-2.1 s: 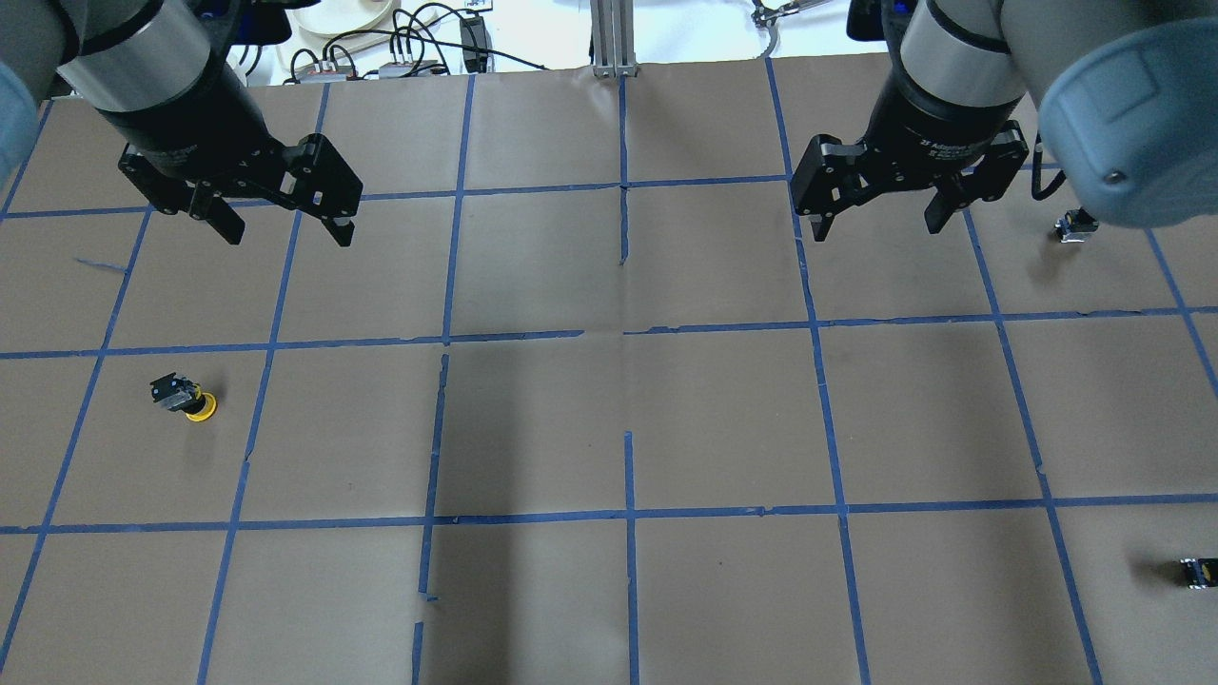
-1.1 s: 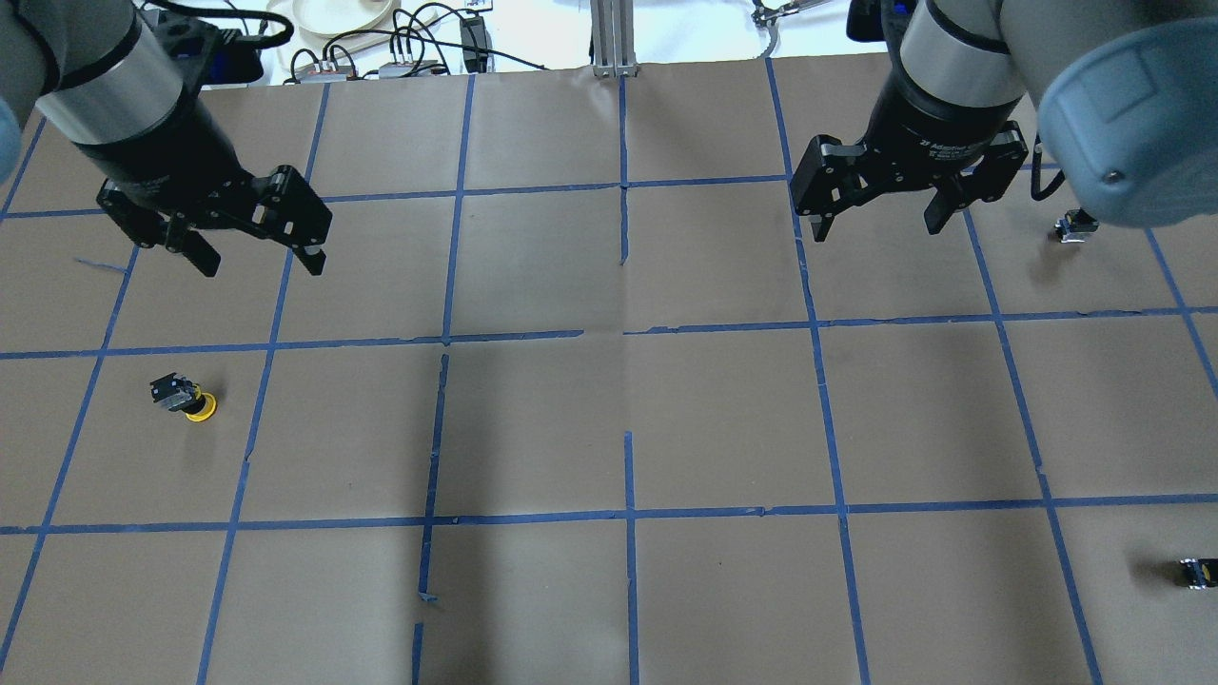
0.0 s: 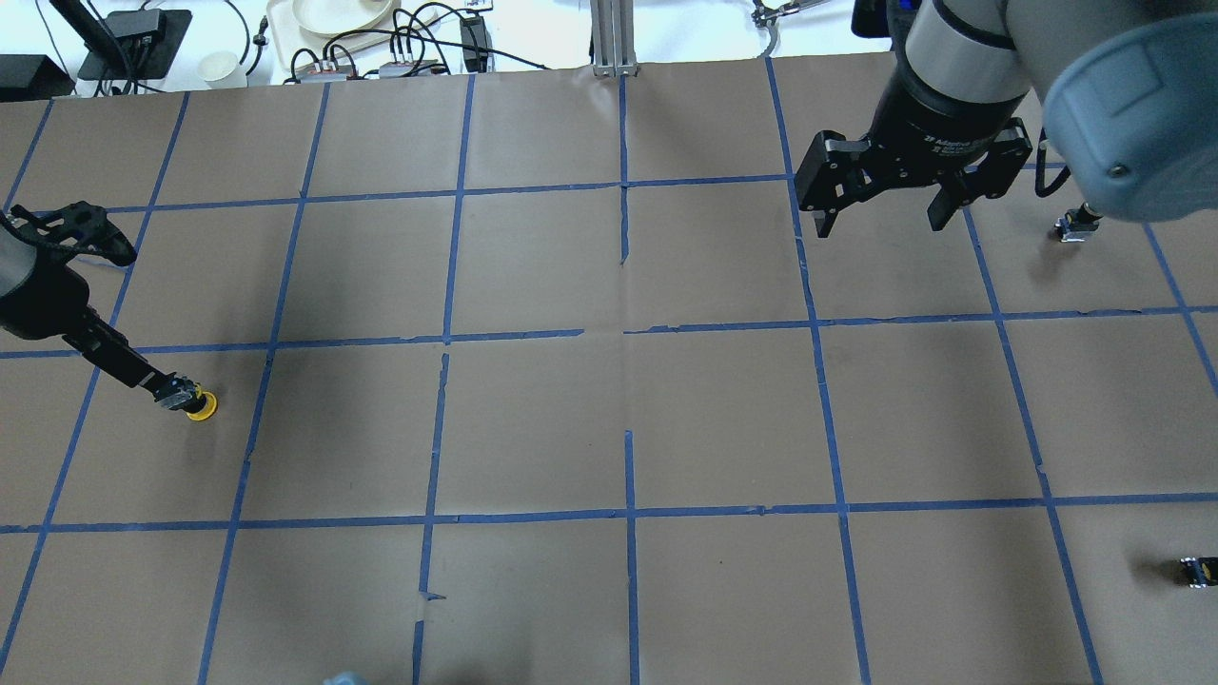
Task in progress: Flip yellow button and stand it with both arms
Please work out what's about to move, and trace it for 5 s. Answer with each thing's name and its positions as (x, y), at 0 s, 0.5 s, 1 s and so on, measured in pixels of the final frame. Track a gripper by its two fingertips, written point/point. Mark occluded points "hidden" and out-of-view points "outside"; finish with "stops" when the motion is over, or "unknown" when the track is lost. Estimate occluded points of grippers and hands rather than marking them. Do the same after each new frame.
yellow push button: (185, 398) (185, 398) (185, 398) (185, 398) (184, 396) (191, 377) (232, 338) (310, 295) (408, 258) (484, 236) (538, 223)
robot's left gripper: (119, 345)/(159, 384) (142, 355)/(156, 409) (162, 364)/(168, 422) (167, 367)/(174, 420) (172, 377)/(176, 412) (170, 365)/(173, 386) (213, 322)/(217, 343) (314, 270)/(320, 289) (382, 249)/(391, 261) (467, 235)/(478, 240) (545, 220)/(553, 213)
robot's right gripper: (825, 230)/(930, 224) (826, 226)/(931, 221) (830, 224)/(936, 218) (825, 222)/(931, 219) (824, 222)/(930, 220) (825, 222)/(931, 220) (828, 220)/(934, 219) (840, 198)/(943, 209) (868, 144)/(948, 201) (849, 64)/(884, 175) (766, 91)/(776, 214)

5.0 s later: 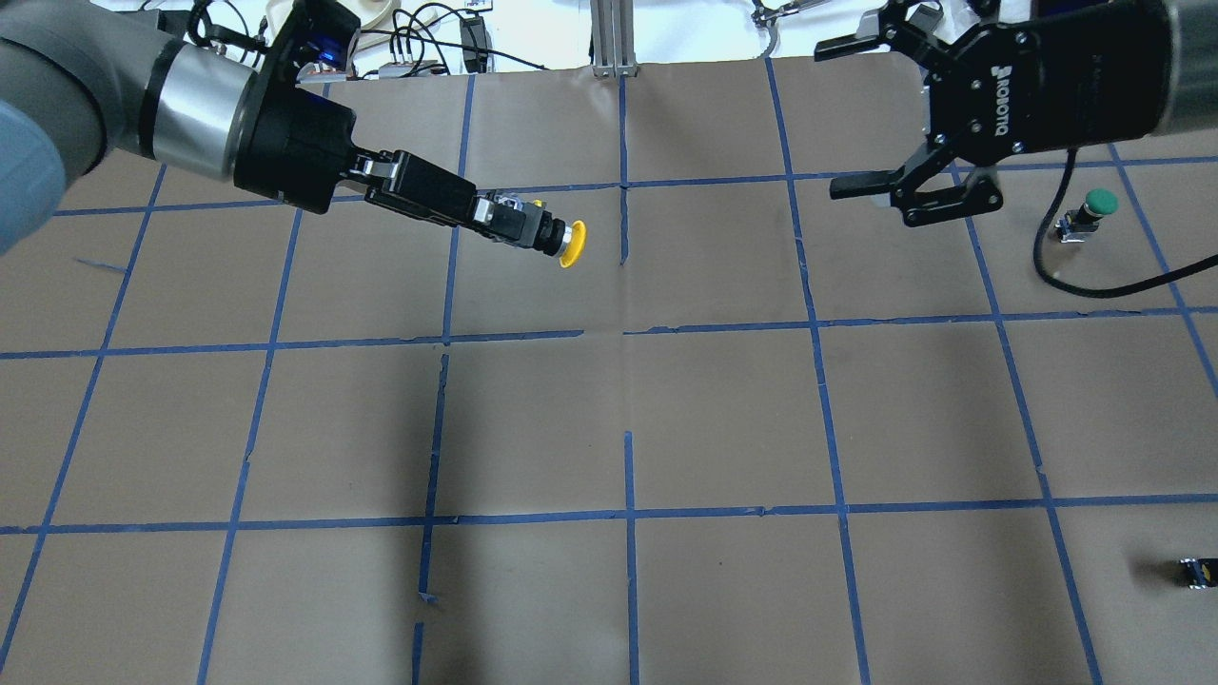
yellow push button: (533, 228) (587, 173) (591, 153) (603, 161) (616, 169) (628, 177) (635, 177) (642, 177) (671, 195) (754, 257) (851, 324)
robot's left gripper: (540, 222)/(549, 217) (572, 180)/(574, 166) (577, 169)/(576, 152) (587, 175)/(586, 159) (609, 189)/(609, 174) (613, 192)/(613, 177) (613, 193)/(614, 178) (603, 207)/(602, 173) (587, 208)/(586, 166) (504, 254)/(520, 218) (424, 280)/(466, 252)
robot's right gripper: (772, 85)/(782, 210) (720, 128)/(734, 244) (699, 100)/(712, 222) (659, 86)/(677, 206) (641, 95)/(664, 207) (622, 137)/(644, 218) (622, 140)/(642, 212) (628, 150)/(640, 194) (643, 158)/(658, 200) (733, 230)/(760, 255) (826, 304)/(857, 308)

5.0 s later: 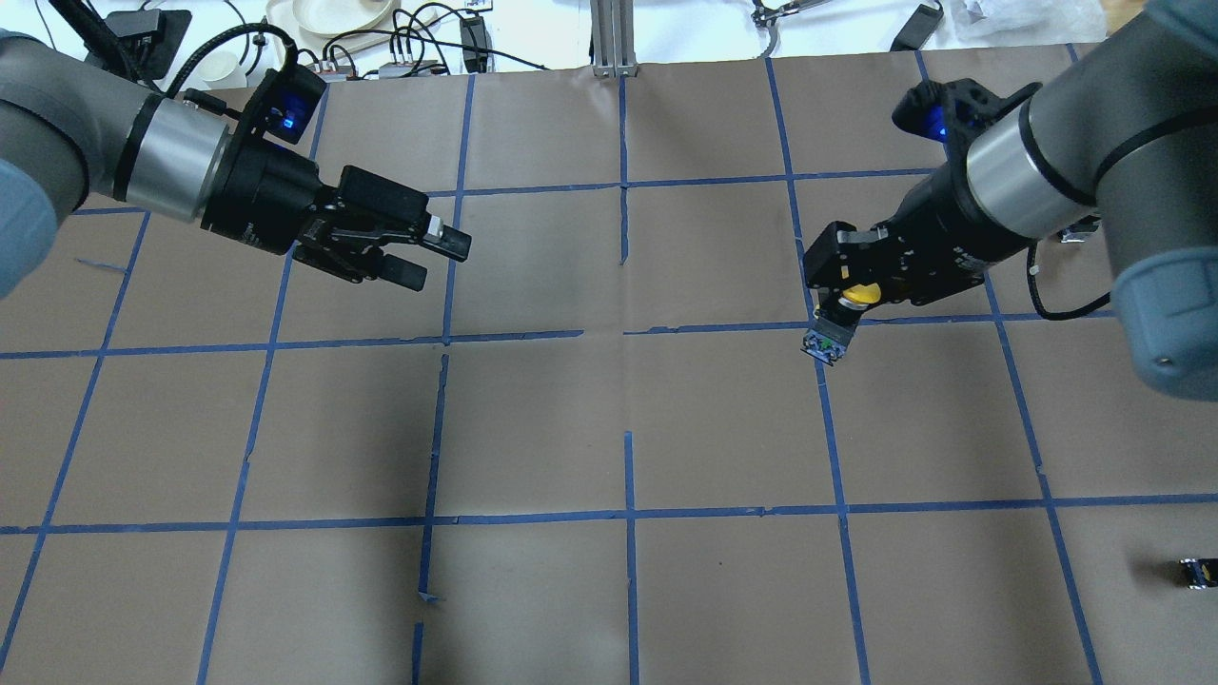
yellow push button: (839, 323) (974, 332) (1061, 332) (1142, 331) (1159, 333) (1149, 337) (1139, 340) (1129, 361) stops
robot's left gripper: (430, 279)/(470, 250) (382, 280)/(444, 271) (330, 258)/(414, 266) (288, 231)/(383, 242) (292, 226)/(388, 237) (286, 205)/(384, 212) stops
robot's right gripper: (818, 298)/(848, 304) (952, 318)/(982, 316) (1062, 320)/(1091, 315) (1145, 325)/(1171, 315) (1161, 326)/(1184, 313) (1153, 332)/(1172, 318) (1127, 336)/(1144, 320) (1119, 358)/(1134, 343) (1124, 365)/(1145, 344) (1169, 352)/(1214, 309) (1181, 273)/outside

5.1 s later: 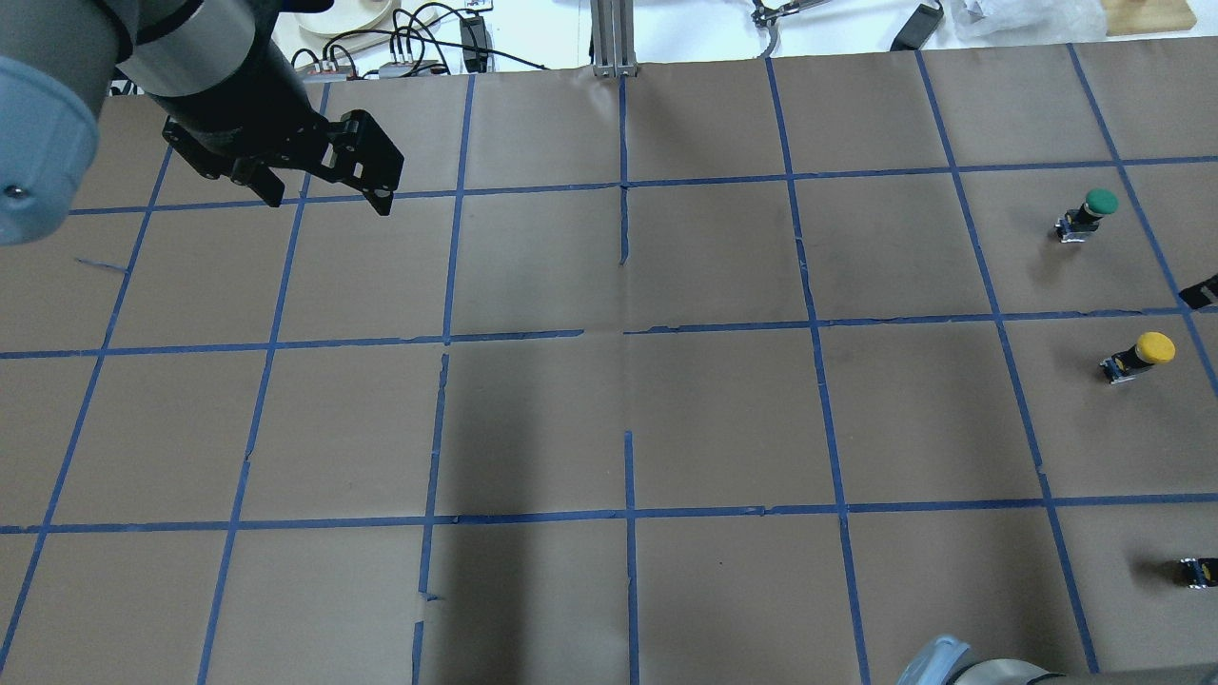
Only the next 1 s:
robot's right gripper: (1165, 257)/outside (1015, 205)/(1096, 168) (835, 214)/(936, 196)

